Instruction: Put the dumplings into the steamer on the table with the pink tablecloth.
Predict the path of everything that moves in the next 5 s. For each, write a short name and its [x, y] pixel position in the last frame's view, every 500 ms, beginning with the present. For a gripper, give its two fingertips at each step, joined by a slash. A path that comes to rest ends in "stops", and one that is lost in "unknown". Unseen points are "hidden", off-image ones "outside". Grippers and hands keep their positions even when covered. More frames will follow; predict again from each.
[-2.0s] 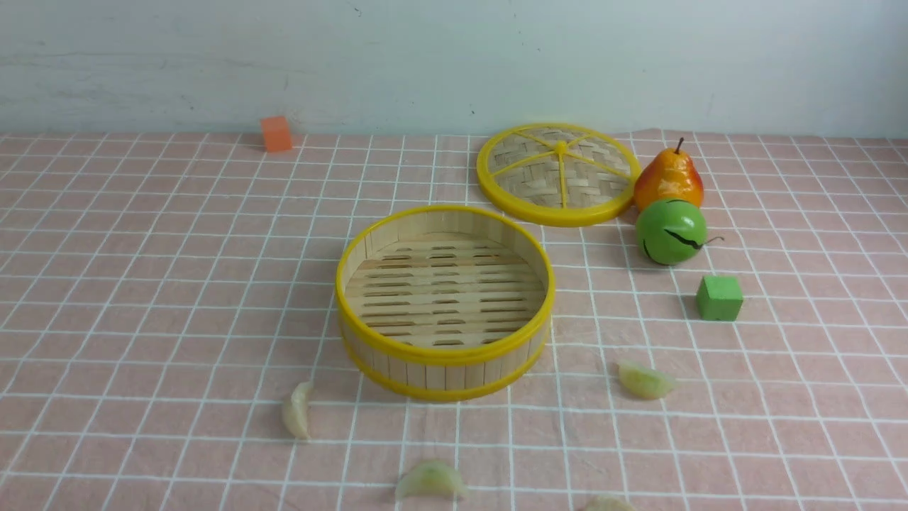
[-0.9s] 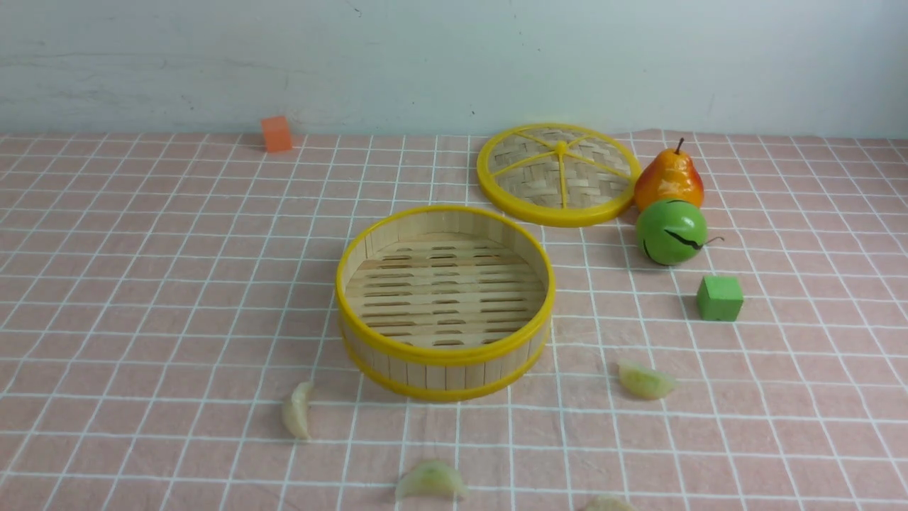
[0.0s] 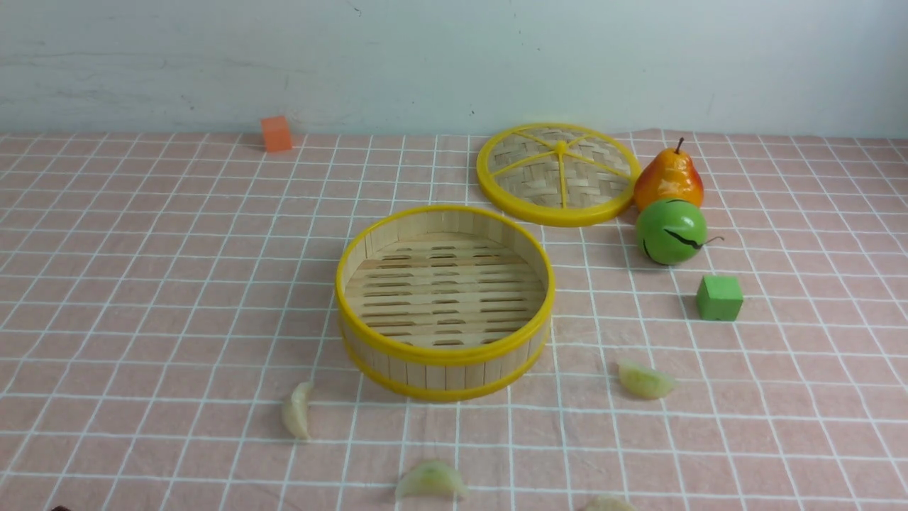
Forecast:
white dumpling: [297, 410] [297, 410] [297, 410] [297, 410] [303, 388] [321, 334] [385, 301] [462, 285] [465, 282] hidden hidden
pale green dumpling: [430, 480] [430, 480] [430, 480] [430, 480] [430, 480] [430, 480] [430, 480] [430, 480] [430, 480] [427, 464] [412, 385]
robot's left gripper: outside outside/[77, 508] [64, 435]/[64, 435] [208, 435]/[240, 439] [267, 391]/[331, 396] [293, 408]/[315, 410] [443, 241]/[464, 244] [454, 282]/[487, 286] [410, 197]/[472, 215] [405, 438]/[435, 504] [427, 475]/outside
robot's right gripper: outside outside outside outside outside outside outside outside [710, 503]/[713, 495] [722, 468]/[726, 458] [716, 483]/[721, 472]

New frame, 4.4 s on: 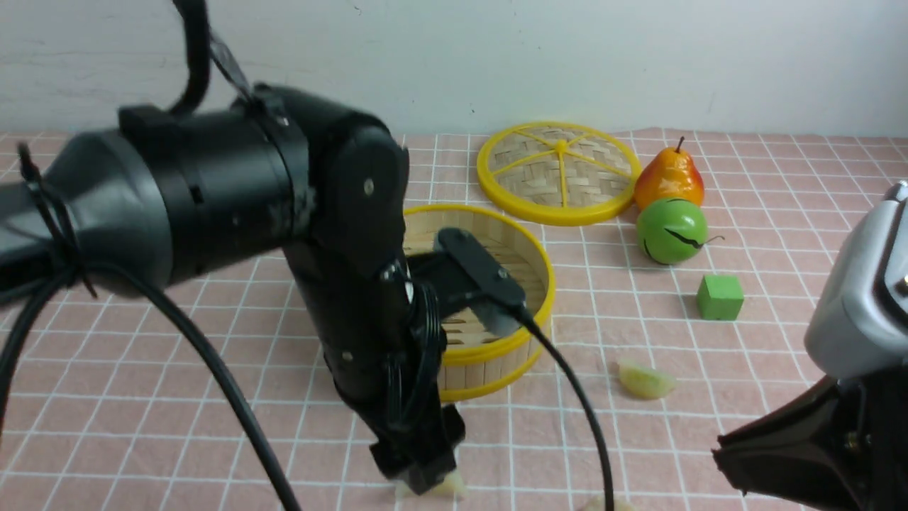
pale green dumpling: [430, 480] [415, 401] [401, 322] [386, 243] [402, 284] stops
white dumpling: [607, 508] [607, 508] [607, 508] [607, 508] [607, 508] [607, 508] [607, 508] [607, 508] [607, 508] [537, 354] [457, 317]
robot's left gripper: [396, 412]/[432, 474] [429, 470]/outside [437, 440]/[454, 458] [392, 240]/[415, 246] [396, 289]/[423, 294] [355, 146]/[399, 152] [218, 234]/[218, 234] [81, 491]/[81, 491] outside outside outside
robot's right gripper: [724, 467]/[728, 458] [717, 482]/[721, 471] [716, 485]/[721, 472] [716, 486]/[722, 472] outside [737, 446]/[741, 435] [683, 453]/[685, 449] outside/[623, 472] outside/[609, 505] [544, 386]/[554, 365] [440, 315]/[456, 301]

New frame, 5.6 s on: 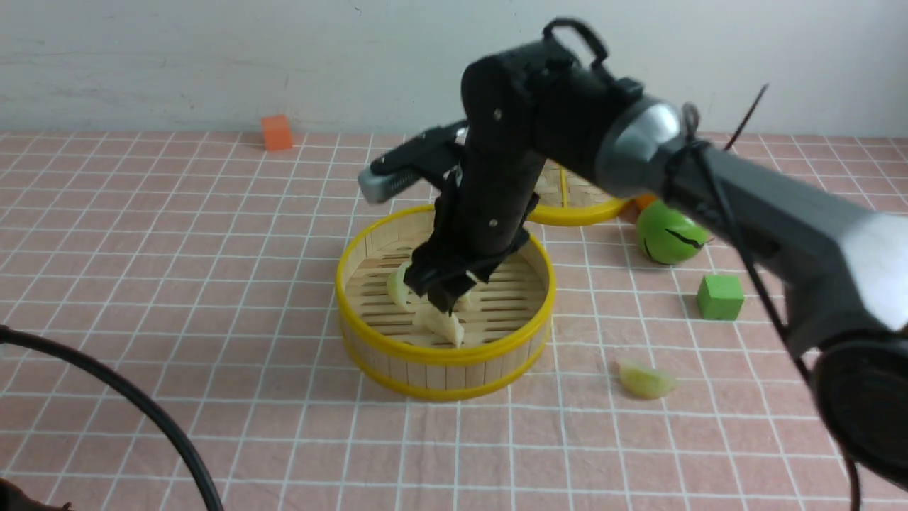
pale green dumpling: [644, 380] [644, 380] [644, 380] [605, 303] [505, 261] [505, 311] stops
robot's right gripper: [438, 307]/[474, 278] [611, 315]/[653, 286] [617, 398]/[642, 362] [639, 357]/[652, 340] [484, 262]/[500, 248] [483, 319]/[510, 295] [519, 184]/[545, 165] [619, 193]/[621, 191] [777, 299]/[780, 296] [792, 375]/[795, 370] outside

